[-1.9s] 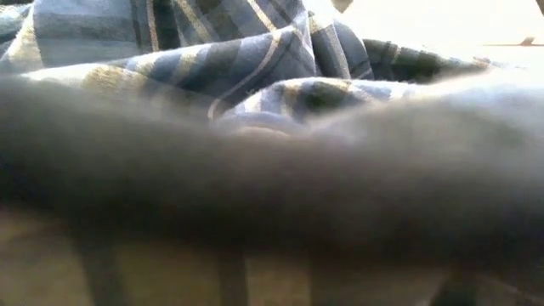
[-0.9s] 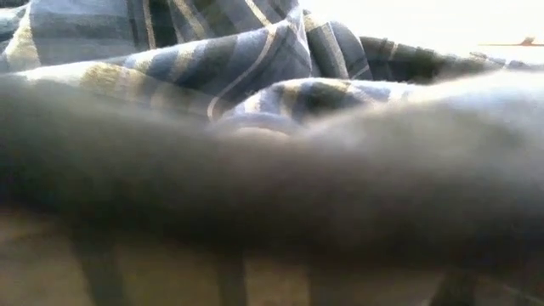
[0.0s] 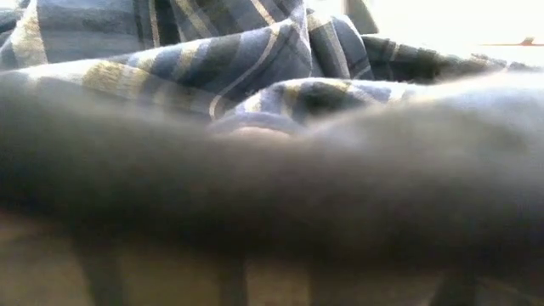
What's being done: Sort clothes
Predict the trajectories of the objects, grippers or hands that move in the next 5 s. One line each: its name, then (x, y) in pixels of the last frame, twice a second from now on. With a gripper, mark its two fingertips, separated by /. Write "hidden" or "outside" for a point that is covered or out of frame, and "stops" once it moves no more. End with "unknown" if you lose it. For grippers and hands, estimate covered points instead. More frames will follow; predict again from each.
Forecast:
blue plaid shirt: (264, 162) (264, 162) (264, 162) (264, 162) (264, 162) (264, 162) (253, 164) (242, 166) stops
robot's left gripper: (144, 39)/(144, 39) (149, 43)/(149, 43) (168, 68)/(168, 68) (181, 84)/(181, 84) (178, 90)/(178, 90) (171, 105)/(171, 105) (153, 89)/(153, 89) (136, 94)/(136, 94) (125, 115)/(125, 115) (124, 120)/(124, 120) (127, 119)/(127, 119)
robot's right gripper: outside (265, 11)/(265, 11) (293, 63)/(296, 66) (353, 15)/(356, 31) (411, 48)/(414, 58) (343, 121)/(345, 132) (266, 183)/(270, 184) (254, 21)/(254, 22) outside outside (270, 40)/(270, 40)

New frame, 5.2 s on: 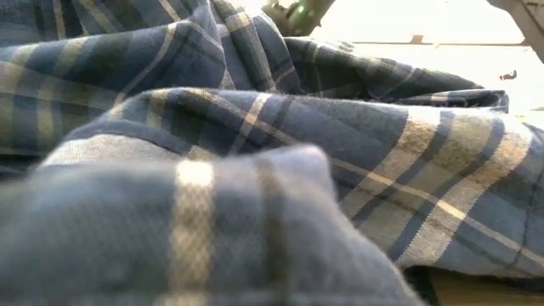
robot's right gripper: (263, 71)/(266, 73) (277, 19)/(283, 30) outside/(339, 13) (375, 85)/(380, 90) (310, 136)/(318, 139) (255, 17)/(255, 17) (275, 51)/(275, 51) (302, 42)/(302, 42) outside (376, 36)/(376, 39) (317, 49)/(313, 69)

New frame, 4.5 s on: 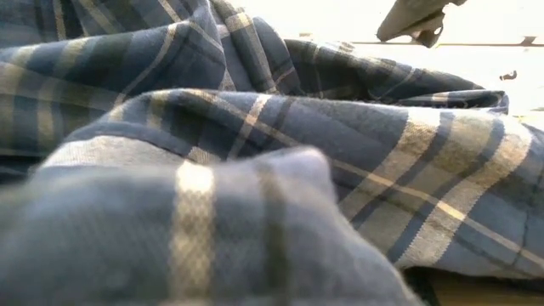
robot's left gripper: (122, 112)/(122, 112) (121, 114)/(121, 114) (121, 114)/(121, 114) (121, 114)/(121, 114) (124, 109)/(124, 109) (125, 109)/(125, 109) (132, 115)/(128, 103) (124, 128)/(117, 112) (128, 131)/(125, 129) (98, 160)/(99, 161) (97, 186)/(97, 187)
robot's right gripper: (376, 36)/(376, 39) (317, 49)/(313, 69) (275, 115)/(274, 128) (283, 89)/(283, 90) outside (251, 53)/(251, 53) (262, 139)/(265, 139) (266, 60)/(274, 68) outside outside outside

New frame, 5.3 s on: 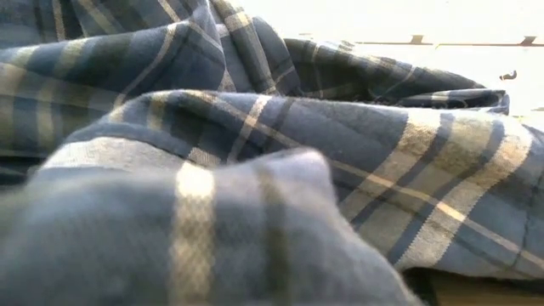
robot's left gripper: (107, 174)/(107, 174) (163, 77)/(163, 77) outside (236, 31)/(238, 28) (199, 19)/(201, 11) (140, 119)/(143, 113) (113, 176)/(117, 171) (111, 195)/(114, 192) (173, 108)/(173, 108) outside (235, 24)/(236, 23)
robot's right gripper: outside (490, 56)/(484, 67) (462, 107)/(456, 119) (423, 92)/(417, 106) (425, 96)/(417, 110) (416, 104)/(409, 116) (403, 104)/(399, 117) (402, 101)/(398, 114) (401, 101)/(398, 113) (393, 92)/(390, 105) (394, 90)/(390, 103)

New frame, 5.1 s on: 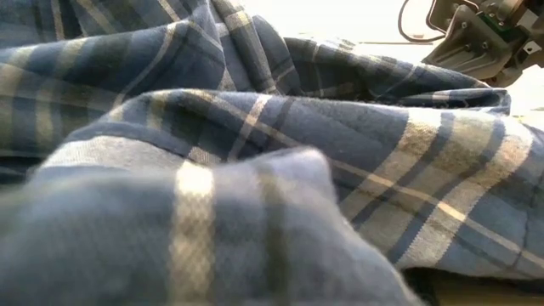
robot's left gripper: (232, 32)/(234, 30) (223, 44)/(226, 36) (208, 127)/(212, 122) (216, 200)/(219, 201) (259, 117)/(259, 117) outside (223, 40)/(224, 39) (217, 35)/(220, 31) (154, 35)/(155, 27) (62, 101)/(62, 93) (19, 126)/(16, 121)

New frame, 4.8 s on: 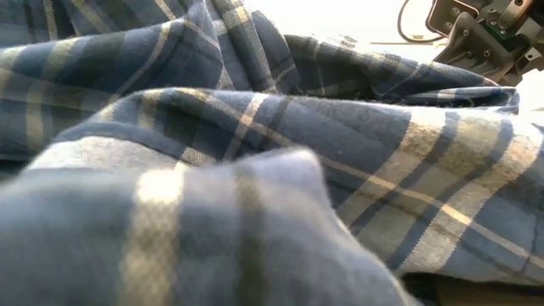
robot's left gripper: (30, 115)/(29, 108) (3, 140)/outside outside (15, 88)/(15, 88) (177, 8)/(177, 8) outside (209, 15)/(212, 11) (132, 38)/(133, 33) (29, 114)/(29, 111) outside (20, 83)/(20, 83)
robot's right gripper: (396, 97)/(392, 109) (395, 95)/(391, 107) (395, 95)/(391, 107) (395, 95)/(391, 107) (395, 95)/(391, 107) (394, 96)/(390, 108) (394, 96)/(390, 108) (396, 93)/(391, 106) (393, 85)/(389, 99) stops

